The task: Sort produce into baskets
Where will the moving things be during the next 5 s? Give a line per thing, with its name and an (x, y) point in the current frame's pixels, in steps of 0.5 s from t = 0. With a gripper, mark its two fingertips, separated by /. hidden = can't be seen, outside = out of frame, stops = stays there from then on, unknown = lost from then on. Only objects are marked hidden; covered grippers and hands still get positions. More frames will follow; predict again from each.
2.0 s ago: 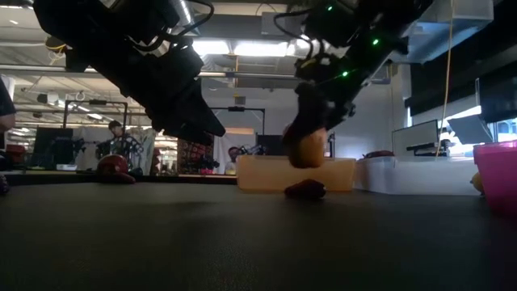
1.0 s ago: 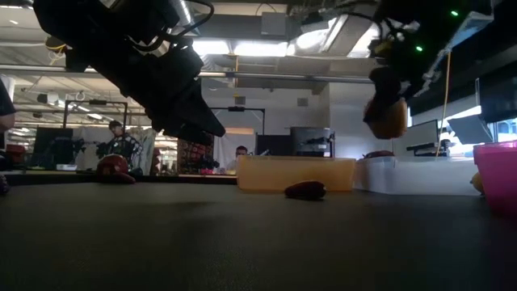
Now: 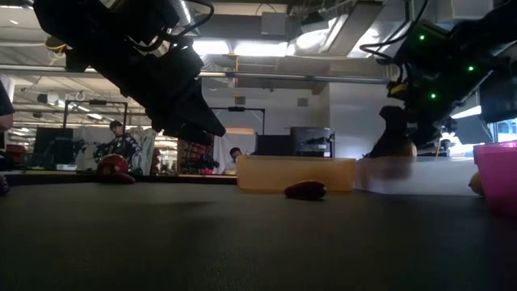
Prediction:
yellow-orange apple: (396, 159) (396, 161) (400, 171) stops
dark red apple: (112, 168) (112, 168) (112, 168) (112, 168) (112, 168) (112, 168) (112, 168) (112, 168) (112, 168) (115, 168) (122, 160)
left gripper: (225, 133)/(212, 144) (225, 133)/(212, 144) (225, 133)/(212, 144) (215, 115)/(203, 130) (187, 90)/(171, 100) (149, 112)/(176, 111) (132, 122)/(159, 123) (117, 133)/(145, 136) (111, 149)/(137, 158) (107, 161)/(131, 169) (114, 155)/(136, 164)
right gripper: (366, 161)/(396, 160) (366, 162)/(396, 162) (369, 163)/(402, 157) (373, 143)/(397, 137) (352, 107)/(374, 112) (328, 70)/(345, 88) (312, 95)/(328, 107) (299, 114)/(315, 121) (297, 112)/(312, 121) stops

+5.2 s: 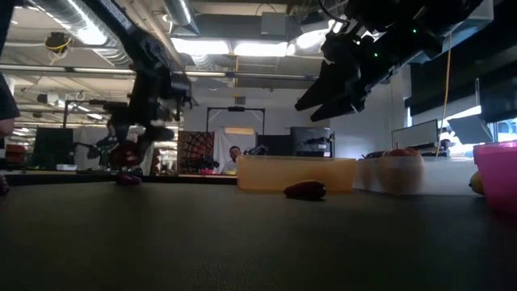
dark red apple: (126, 155) (174, 108) (222, 72) (256, 70) (278, 71) (283, 69) (315, 79) (358, 107) (384, 137) (392, 156) (393, 164)
left gripper: (120, 149)/(140, 158) (168, 103)/(184, 105) (219, 71)/(226, 66) (252, 68)/(255, 61) (273, 65)/(274, 64) (279, 62)/(274, 67) (247, 72)/(243, 76) (226, 85)/(222, 87) (227, 88)/(222, 91) stops
right gripper: (296, 109)/(311, 120) (294, 103)/(306, 116) (286, 67)/(295, 98) (278, 42)/(286, 86) (272, 38)/(285, 87) (270, 38)/(285, 84) (302, 56)/(320, 85) (344, 97)/(365, 107) (368, 133)/(392, 134) (375, 153)/(402, 152) (377, 160)/(402, 160)

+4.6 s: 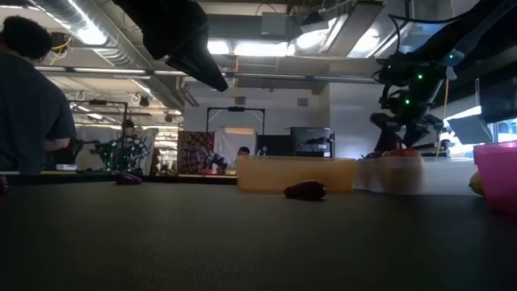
small purple eggplant: (2, 185) (2, 185) (2, 185) (2, 185) (2, 185) (2, 185) (2, 185) (2, 185) (2, 185) (19, 173) (36, 162)
left gripper: (227, 88)/(222, 91) (227, 88)/(222, 91) (227, 88)/(222, 91) (227, 88)/(222, 92) (227, 89)/(222, 92) (205, 90)/(205, 92) (123, 107)/(138, 104) (29, 143)/(60, 136) (0, 170)/(32, 165) (13, 172)/(36, 167) (26, 175)/(39, 170)
right gripper: (376, 155)/(402, 154) (377, 162)/(402, 161) (375, 161)/(405, 159) (373, 155)/(400, 153) (372, 148)/(396, 147) (359, 129)/(377, 132) (338, 94)/(345, 107) (333, 79)/(333, 99) (331, 91)/(331, 108) (329, 91)/(329, 108) (326, 90)/(326, 107)

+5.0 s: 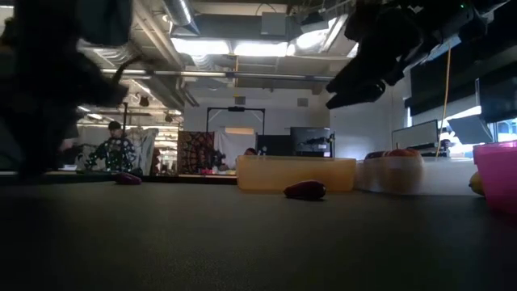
small purple eggplant: (36, 162) (176, 101) (244, 58) (256, 51) (256, 50) hidden hidden hidden hidden hidden hidden
left gripper: (26, 175)/(39, 170) (173, 98)/(179, 97) (248, 54)/(246, 57) (260, 44)/(257, 48) (252, 48)/(247, 52) (229, 59)/(224, 64) (210, 68)/(205, 73) stops
right gripper: (326, 90)/(326, 107) (299, 41)/(297, 74) (271, 24)/(268, 64) (257, 15)/(257, 44) (276, 26)/(280, 41) (338, 40)/(344, 50) (388, 51)/(396, 57) outside outside outside (357, 125)/(353, 120)

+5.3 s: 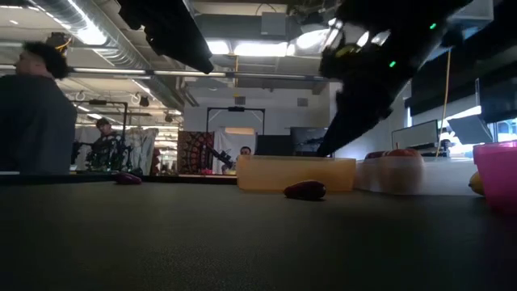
left gripper: (212, 68)/(207, 74) (213, 68)/(208, 74) (213, 68)/(208, 74) (213, 68)/(208, 74) (213, 68)/(208, 74) (213, 68)/(208, 74) (213, 68)/(208, 74) (197, 74)/(195, 76) (164, 96)/(167, 92) (147, 128)/(150, 123) (136, 157)/(140, 151)
right gripper: (320, 158)/(317, 154) (310, 197)/(308, 189) (312, 192)/(311, 185) outside outside outside outside outside (388, 59)/(385, 54) (358, 77)/(354, 72) (357, 87)/(352, 79)

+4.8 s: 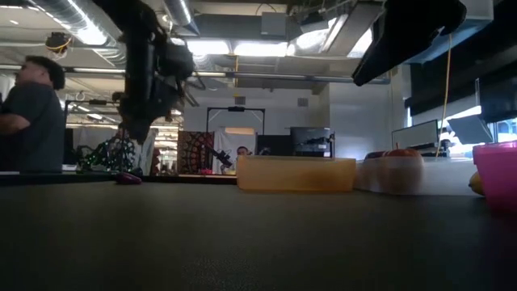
small purple eggplant: (128, 179) (131, 179) (134, 174) (157, 126) (190, 61) (212, 13) (238, 7) (264, 11) (291, 15) hidden hidden
left gripper: (140, 145)/(143, 140) (130, 175)/(136, 168) (129, 180)/(136, 174) (151, 132)/(157, 126) (185, 70)/(189, 62) (212, 17)/(215, 13) (218, 20)/(219, 10) (219, 36)/(217, 18) (220, 53)/(216, 27) (215, 59)/(212, 32) (215, 59)/(212, 32)
right gripper: (357, 86)/(352, 78) (357, 89)/(352, 80) (359, 95)/(353, 85) (354, 92)/(349, 84) (319, 55)/(312, 39) (265, 9)/(262, 5) (264, 3)/(263, 1) (277, 8)/(277, 3) (289, 12)/(292, 4) outside outside

